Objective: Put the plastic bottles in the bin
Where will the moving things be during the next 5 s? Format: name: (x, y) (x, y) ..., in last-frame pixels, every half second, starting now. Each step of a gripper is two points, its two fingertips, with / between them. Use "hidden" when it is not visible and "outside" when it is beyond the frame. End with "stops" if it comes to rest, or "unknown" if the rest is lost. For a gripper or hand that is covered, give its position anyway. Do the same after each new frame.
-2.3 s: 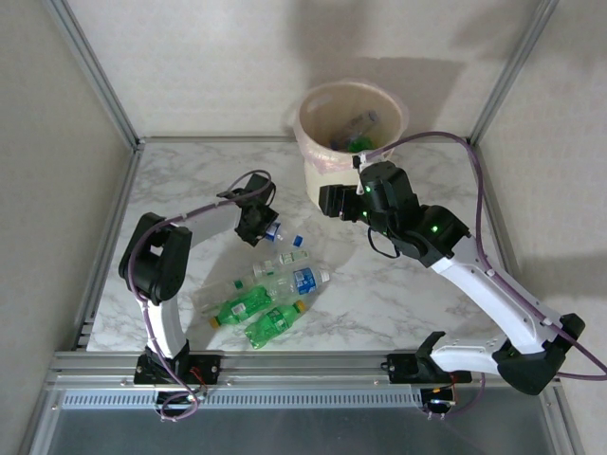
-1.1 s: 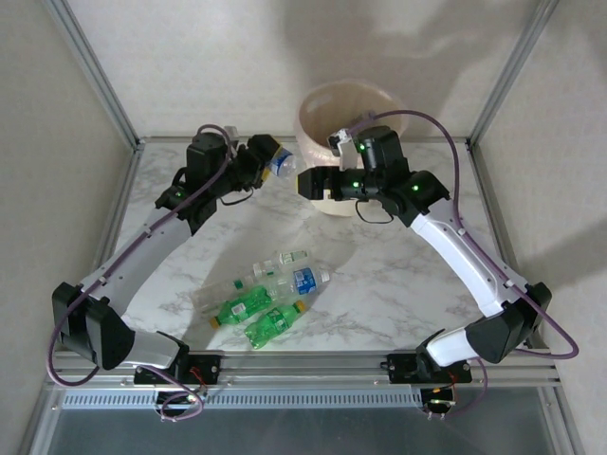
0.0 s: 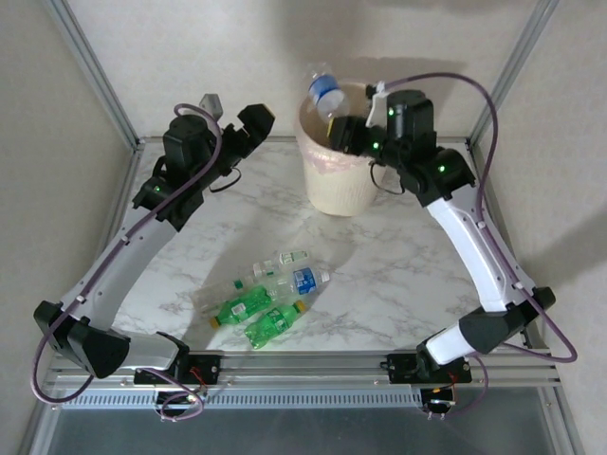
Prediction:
small clear bottle with blue cap: (326, 95) (338, 93) (327, 141) stops
clear bottle with green and white label: (283, 262) (283, 262) (283, 262) (283, 262) (283, 262) (283, 262) (284, 263) (285, 263) (287, 262) (280, 233) (272, 198)
green bottle with yellow cap: (274, 323) (274, 323) (274, 323) (274, 323) (274, 323) (274, 323) (275, 325) (279, 332) (284, 339) (283, 338) (281, 335)
robot's left gripper: (250, 135)/(271, 113) (244, 139)/(271, 123) (237, 144)/(267, 130) (253, 177)/(286, 178) (257, 206)/(288, 213) (272, 236)/(300, 248) (277, 244)/(302, 259) (283, 240)/(307, 255) (280, 244)/(303, 259) (281, 247)/(297, 254) (272, 228)/(290, 232)
robot's right gripper: (332, 127)/(341, 129) (337, 117)/(347, 120) (330, 113)/(352, 120) (341, 143)/(365, 146) (327, 174)/(353, 175) (328, 177)/(356, 179) (337, 181)/(365, 184) (341, 180)/(370, 184) (341, 182)/(370, 187) (343, 187)/(369, 191) (349, 218)/(375, 223)

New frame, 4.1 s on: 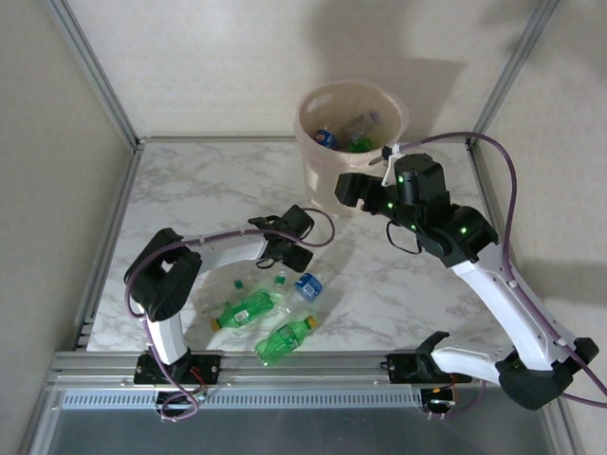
clear bottle with green and white label: (287, 262) (279, 226) (270, 191) (283, 92) (332, 116) (345, 136) stops
green bottle with yellow cap: (285, 340) (283, 337) (281, 334) (280, 333) (280, 333) (280, 333) (280, 333) (280, 333) (279, 332) (280, 331) (293, 325)
robot's left gripper: (279, 246)/(301, 260) (281, 244)/(297, 252) (266, 213)/(285, 216) (267, 74)/(286, 66) (312, 90)/(332, 80) (302, 86)/(332, 71) (235, 110)/(269, 97) (226, 169)/(258, 157) (229, 179)/(259, 169) (227, 186)/(257, 176) (226, 187)/(256, 177)
robot's right gripper: (341, 182)/(370, 187) (344, 195)/(370, 200) (349, 218)/(375, 223) (347, 211)/(372, 216) (356, 212)/(380, 218) (351, 214)/(376, 220) (314, 270)/(338, 271) (297, 305)/(324, 303) (281, 342)/(308, 335) (262, 333)/(296, 332) (272, 330)/(306, 330)

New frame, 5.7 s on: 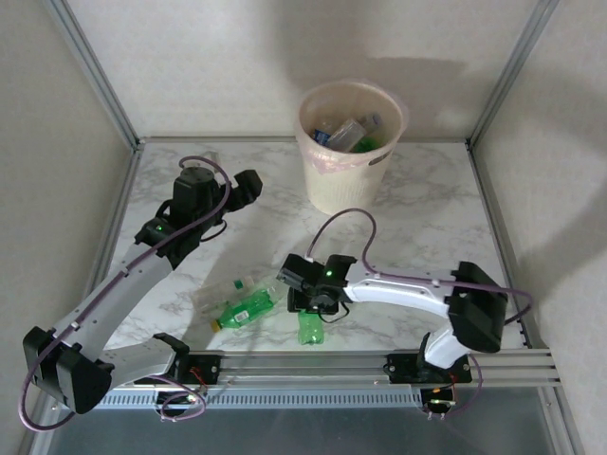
green bottle with yellow cap: (310, 317) (346, 169) (350, 128) (350, 103) (339, 118) (329, 132) (324, 137) stops
robot's left gripper: (226, 188)/(254, 176) (231, 172)/(259, 159) (235, 174)/(264, 162) (239, 164)/(268, 153) (234, 164)/(264, 152) (204, 188)/(233, 168) (197, 254)/(220, 229) (202, 279)/(223, 250) (208, 294)/(229, 264) (214, 296)/(233, 266) (213, 294)/(232, 263)
robot's right gripper: (297, 305)/(318, 306) (330, 152)/(353, 159) (373, 81)/(394, 92) (338, 70)/(367, 85) (341, 87)/(370, 99) (312, 162)/(342, 160) (306, 199)/(336, 194) (306, 208)/(336, 203) stops

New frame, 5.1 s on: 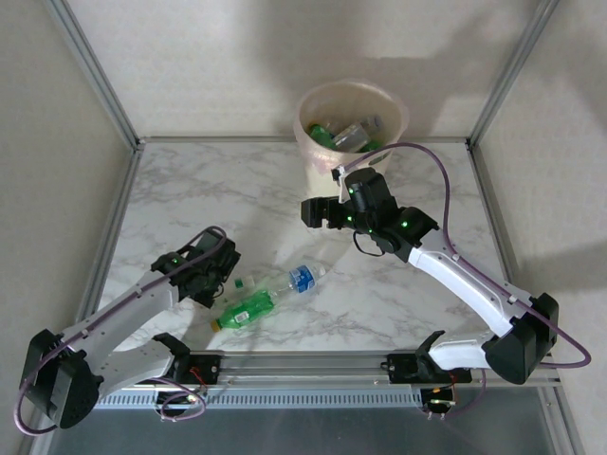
clear bottle with green neck band: (222, 289) (233, 256) (236, 251) (237, 249) (238, 246) (238, 237) (239, 227) (239, 217) (274, 177) (308, 136) (329, 118)
robot's left gripper: (212, 291)/(230, 260) (224, 259)/(235, 228) (222, 238)/(234, 206) (226, 260)/(239, 229) (230, 253)/(240, 229) (227, 250)/(238, 227) (225, 242)/(235, 225) (224, 221)/(233, 204) (231, 98)/(238, 78) (302, 78)/(312, 61) (308, 88)/(325, 62)
robot's right gripper: (305, 208)/(336, 205) (305, 212)/(336, 208) (306, 216)/(337, 213) (312, 215)/(344, 213) (315, 216)/(346, 214) (316, 215)/(348, 214) (325, 208)/(357, 210) (339, 202)/(370, 207) (337, 211)/(367, 217) (333, 219)/(362, 225) (332, 221)/(362, 227)

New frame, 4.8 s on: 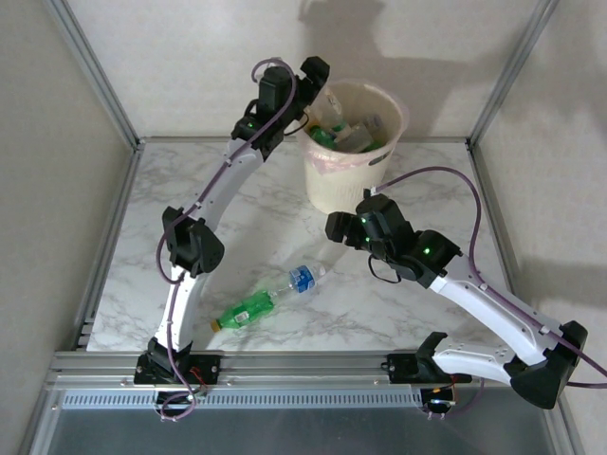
clear bottle with green neck band: (329, 112) (334, 126) (340, 138) stops
clear water bottle with blue label and white cap: (293, 282) (293, 282) (293, 282) (293, 282) (293, 282) (293, 282) (292, 282) (295, 268) (314, 208) (334, 148) (356, 106)
robot's left gripper: (308, 94)/(325, 67) (286, 74)/(308, 50) (303, 78)/(319, 62) (270, 104)/(295, 90) (221, 154)/(254, 147) (223, 189)/(256, 184) (225, 192)/(258, 188) (224, 193)/(257, 190) (218, 193)/(251, 186) (208, 184)/(237, 168) (215, 189)/(242, 173)
robot's right gripper: (333, 222)/(363, 228) (319, 224)/(350, 227) (318, 220)/(348, 223) (311, 236)/(343, 240) (297, 261)/(329, 268) (290, 269)/(319, 283) (288, 273)/(312, 286) (291, 266)/(310, 278) (278, 247)/(299, 254) (290, 144)/(313, 154) (370, 84)/(384, 103)

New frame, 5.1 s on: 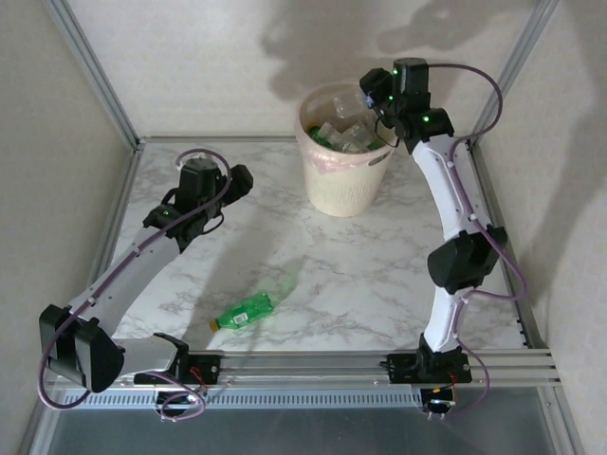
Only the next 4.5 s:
clear water bottle with blue label and white cap: (361, 100) (341, 104) (343, 108) stops
green bottle with yellow cap: (243, 312) (243, 312) (243, 312) (243, 312) (242, 313) (242, 319) (249, 323) (278, 270) (306, 186) (331, 98)
robot's left gripper: (216, 190)/(243, 174) (217, 193)/(247, 178) (215, 197)/(248, 188) (247, 266)/(281, 271) (243, 294)/(277, 304) (233, 309)/(263, 320) (244, 312)/(264, 319) (272, 269)/(293, 274) (283, 146)/(304, 141) (326, 92)/(340, 80)
robot's right gripper: (368, 82)/(381, 102) (353, 75)/(370, 104) (354, 81)/(379, 105) (350, 150)/(380, 162) (358, 156)/(390, 168) (363, 165)/(395, 177) (363, 165)/(395, 177) (371, 165)/(403, 179) (394, 199)/(423, 218) (391, 224)/(415, 244)

